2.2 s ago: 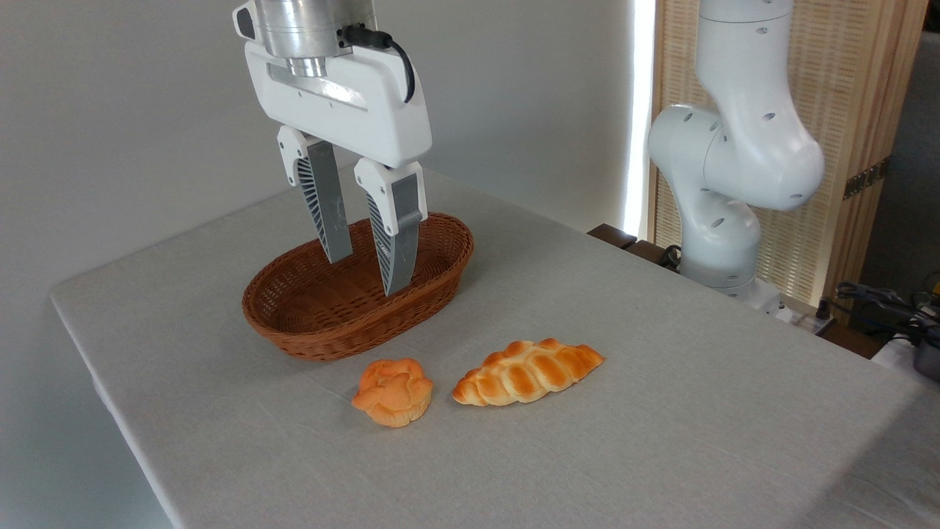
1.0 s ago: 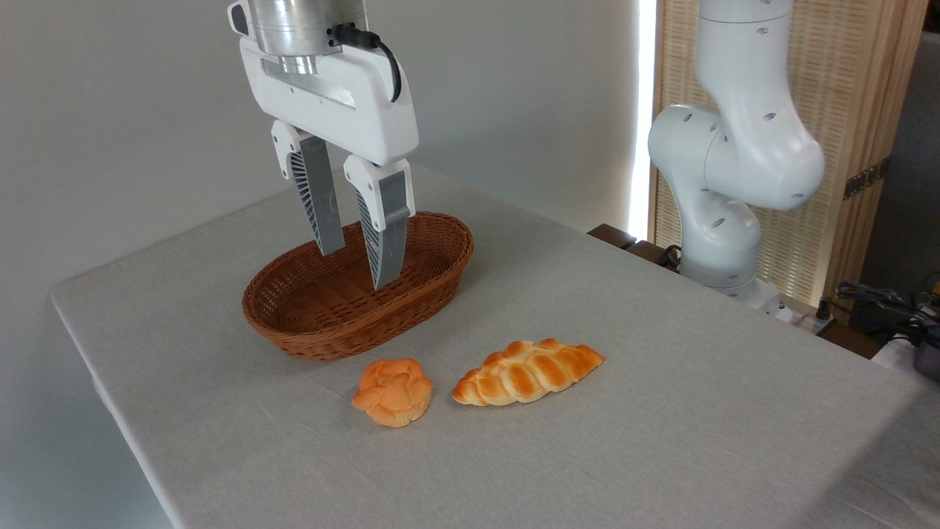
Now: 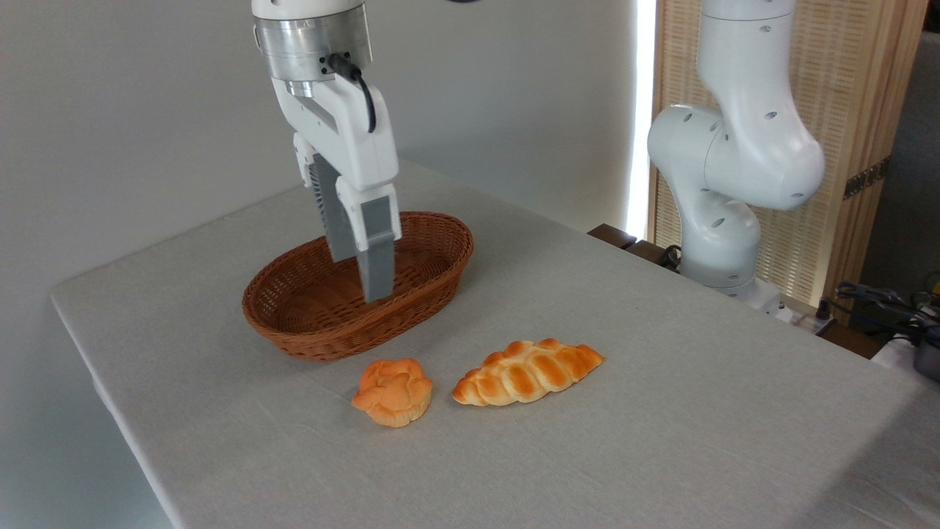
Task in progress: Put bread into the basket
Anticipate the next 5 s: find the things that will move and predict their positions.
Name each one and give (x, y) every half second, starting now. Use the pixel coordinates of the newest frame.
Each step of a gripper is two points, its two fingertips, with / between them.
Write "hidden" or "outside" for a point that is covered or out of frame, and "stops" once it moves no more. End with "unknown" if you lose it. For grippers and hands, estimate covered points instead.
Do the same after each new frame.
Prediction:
round orange bread roll: (394, 392) (394, 392) (394, 392) (394, 392) (393, 391) (390, 386) (388, 382) (388, 379) (387, 378) (386, 382) (335, 334)
white gripper with grey fingers: (345, 259)/(379, 298) (361, 297)/(388, 339) (377, 320)/(406, 363) (387, 328)/(418, 369) (396, 338)/(425, 380) (386, 355)/(414, 397) (381, 366)/(406, 406) (382, 369)/(404, 403) (382, 369)/(402, 399) (382, 370)/(401, 398) (332, 322)/(351, 350)

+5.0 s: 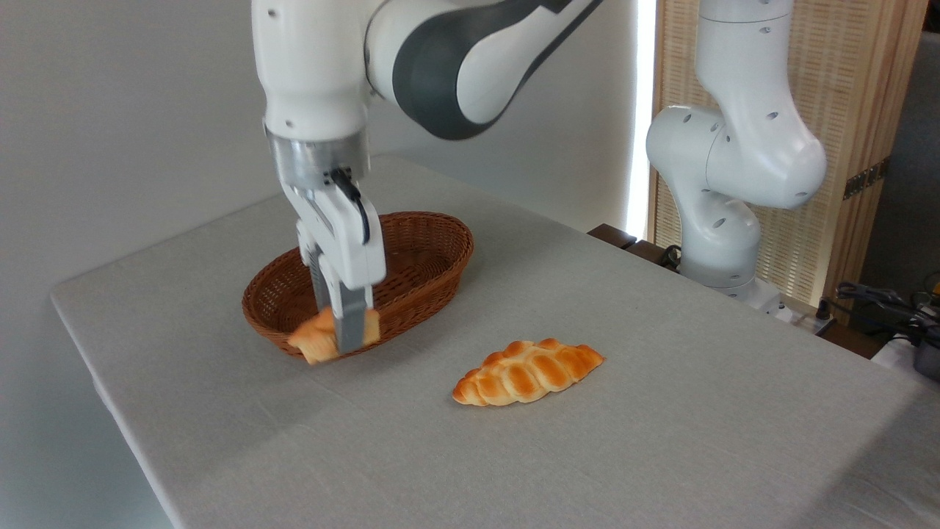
round orange bread roll: (335, 334) (315, 303) (304, 281) (313, 292) (322, 301) stops
white gripper with grey fingers: (332, 322)/(351, 350) (312, 294)/(332, 320) (303, 276)/(322, 297) (304, 284)/(326, 307) (304, 288)/(329, 314) (294, 273)/(330, 308) (285, 257)/(331, 301) (304, 266)/(354, 307) (321, 263)/(371, 303) (337, 258)/(388, 296) (351, 254)/(402, 291)

